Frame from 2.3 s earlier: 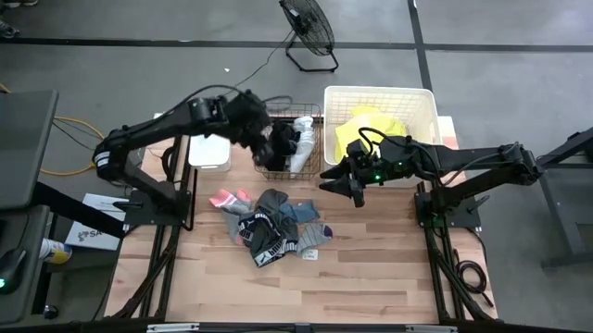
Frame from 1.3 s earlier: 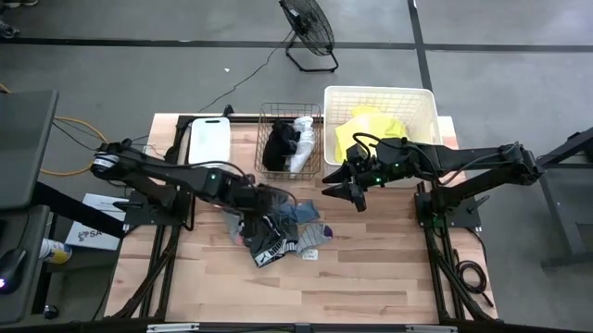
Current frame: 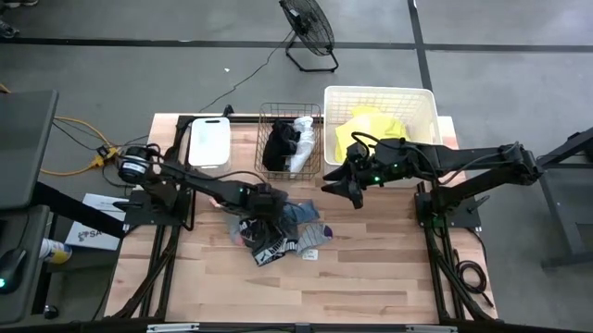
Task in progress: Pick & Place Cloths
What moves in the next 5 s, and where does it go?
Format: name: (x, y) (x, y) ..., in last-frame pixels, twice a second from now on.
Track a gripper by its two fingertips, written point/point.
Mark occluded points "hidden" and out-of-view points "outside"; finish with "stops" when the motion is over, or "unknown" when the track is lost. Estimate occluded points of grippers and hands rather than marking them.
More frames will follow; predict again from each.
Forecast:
dark gray patterned socks: (269, 229) (269, 230) (268, 228) (271, 223) (280, 206) (287, 177) (293, 148) (292, 140) (292, 145) (289, 147) (287, 149)
robot's left gripper: (273, 205)/(272, 223) (269, 212)/(269, 226) (264, 217)/(264, 219) (272, 210)/(272, 212) (277, 200)/(277, 201) (281, 157)/(281, 158) (281, 133)/(281, 134) (277, 117)/(277, 118) (288, 124)/(288, 125) (289, 134)/(289, 135) (290, 142)/(291, 143)
robot's right gripper: (322, 188)/(323, 179) (325, 192)/(327, 183) (339, 188)/(343, 176) (337, 195)/(341, 183) stops

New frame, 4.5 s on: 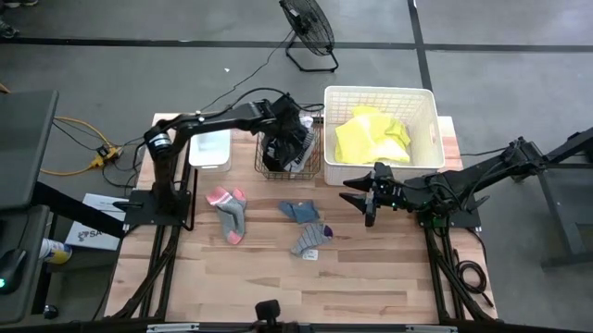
robot's left gripper: (289, 134)/(289, 135) (290, 142)/(291, 143) (291, 144)/(292, 145) (290, 139)/(293, 152) (293, 126)/(297, 141) (294, 120)/(299, 135) (292, 126)/(294, 134) (283, 138)/(283, 138) (289, 141)/(289, 141) (289, 131)/(289, 131) (290, 142)/(290, 142)

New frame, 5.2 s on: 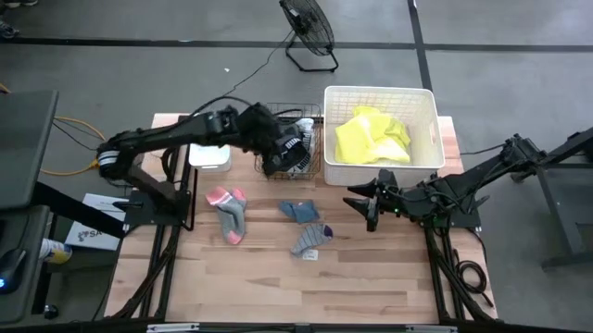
gray and pink socks: (230, 214) (230, 214) (230, 214) (230, 214) (230, 214) (230, 214) (231, 214) (235, 216) (237, 217) (246, 220) (249, 206)
robot's left gripper: (283, 149)/(283, 149) (264, 174)/(264, 174) (253, 188)/(253, 188) (249, 196)/(249, 196) (243, 203)/(243, 203) (235, 203)/(235, 212) (230, 203)/(231, 214) (227, 204)/(228, 214) (227, 213)/(227, 213) (241, 211)/(241, 211) (242, 196)/(242, 196)

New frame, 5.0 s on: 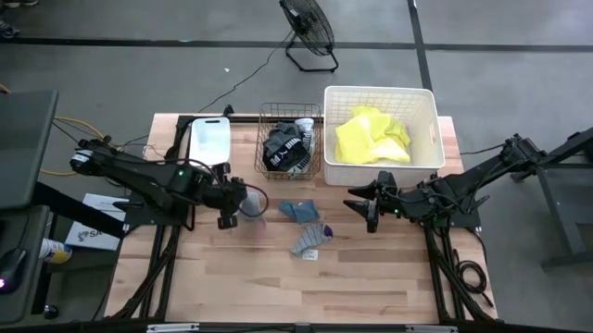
gray and pink socks: (249, 206) (246, 192) (236, 154) (222, 134) (209, 126) (206, 132) (210, 140) (210, 146) stops
robot's left gripper: (242, 196)/(242, 196) (237, 174)/(237, 174) (219, 137)/(219, 137) (197, 110)/(197, 110) (190, 102)/(190, 102) (187, 103)/(187, 103) (192, 120)/(192, 120) (201, 136)/(201, 136) (210, 138)/(210, 138) (210, 140)/(210, 140) (206, 141)/(206, 141)

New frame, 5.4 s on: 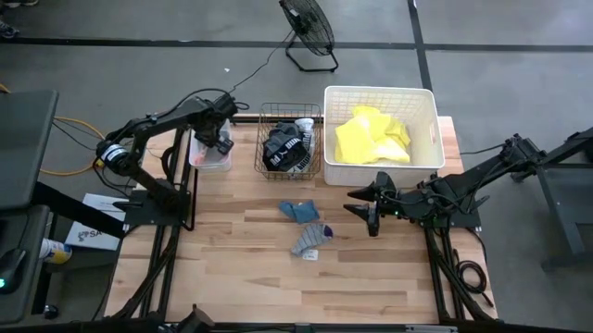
robot's left gripper: (207, 142)/(207, 142) (205, 140)/(212, 144) (206, 135)/(214, 140) (209, 129)/(216, 134) (211, 128)/(218, 133) (223, 133)/(228, 141) (232, 155)/(236, 165) (233, 159)/(236, 170) stops
robot's right gripper: (344, 206)/(347, 195) (344, 206)/(347, 195) (344, 206)/(347, 195) (344, 205)/(347, 195) (343, 205)/(347, 195) (337, 211)/(340, 200) (327, 236)/(329, 224) (326, 246)/(328, 234) (327, 247)/(327, 231) (325, 239)/(325, 224) (323, 244)/(323, 230)

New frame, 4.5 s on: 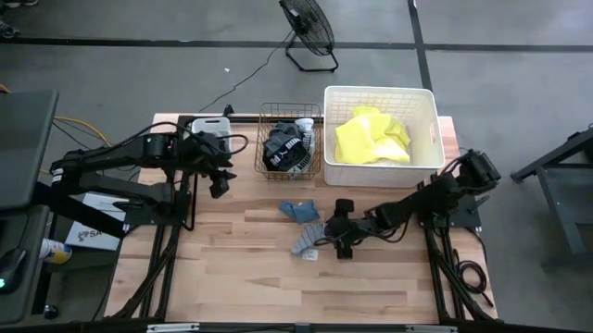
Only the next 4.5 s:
gray striped socks with purple toe: (311, 239) (310, 239) (306, 239) (296, 240) (294, 218) (297, 206) (300, 199) (303, 200) (303, 193) (302, 188)
robot's left gripper: (232, 165)/(236, 174) (236, 163)/(240, 172) (236, 162)/(240, 172) (236, 162)/(240, 171) (250, 161)/(253, 170) (272, 173)/(272, 183) (295, 190)/(293, 200) (303, 188)/(298, 206) (304, 186)/(298, 206) (303, 185)/(301, 195)
robot's right gripper: (325, 239)/(325, 224) (323, 244)/(323, 230) (320, 240)/(321, 235) (305, 241)/(305, 240) (303, 222)/(303, 222) (306, 201)/(306, 201) (308, 199)/(308, 199) (308, 202)/(308, 201) (308, 189)/(308, 189) (308, 189)/(308, 189)

